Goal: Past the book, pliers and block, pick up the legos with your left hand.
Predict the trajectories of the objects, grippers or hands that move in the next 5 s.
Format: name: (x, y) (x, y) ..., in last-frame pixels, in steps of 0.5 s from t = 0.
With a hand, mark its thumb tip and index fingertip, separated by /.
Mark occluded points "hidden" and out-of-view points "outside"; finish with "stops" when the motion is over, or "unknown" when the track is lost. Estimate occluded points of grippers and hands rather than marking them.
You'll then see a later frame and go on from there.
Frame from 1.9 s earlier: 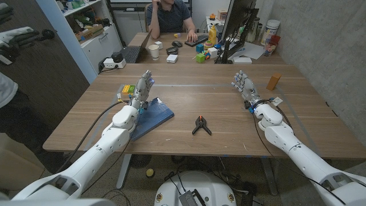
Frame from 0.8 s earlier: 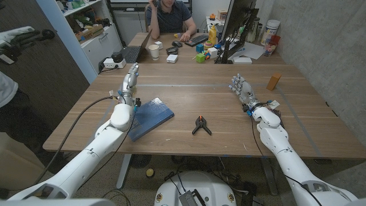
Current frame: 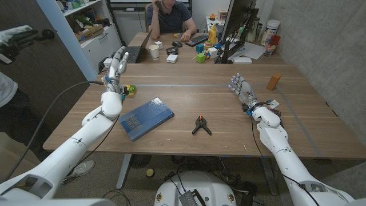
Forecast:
left robot hand: (127, 53)/(124, 47) (124, 43)/(119, 35) (124, 38)/(119, 27) (125, 41)/(120, 28) (127, 46)/(121, 31) (129, 53)/(122, 38) (132, 59)/(125, 45) (135, 66)/(127, 52) (137, 72)/(130, 59) (137, 77)/(131, 65) (138, 81)/(133, 70)

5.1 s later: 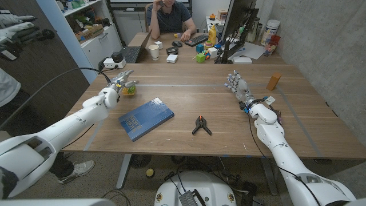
yellow and green lego stack: (129, 90) (129, 90) (129, 90) (129, 90) (129, 91) (127, 92) (126, 88) (125, 84) (124, 79) (122, 75) (120, 68)
left robot hand: (138, 82)/(133, 71) (139, 85)/(136, 76) (139, 87)/(137, 80) (138, 87)/(138, 82) (136, 89)/(138, 84) (134, 90)/(138, 84) (133, 88)/(135, 84) (131, 84)/(134, 80) (130, 79)/(132, 75) (128, 75)/(130, 70) (125, 67)/(128, 61)

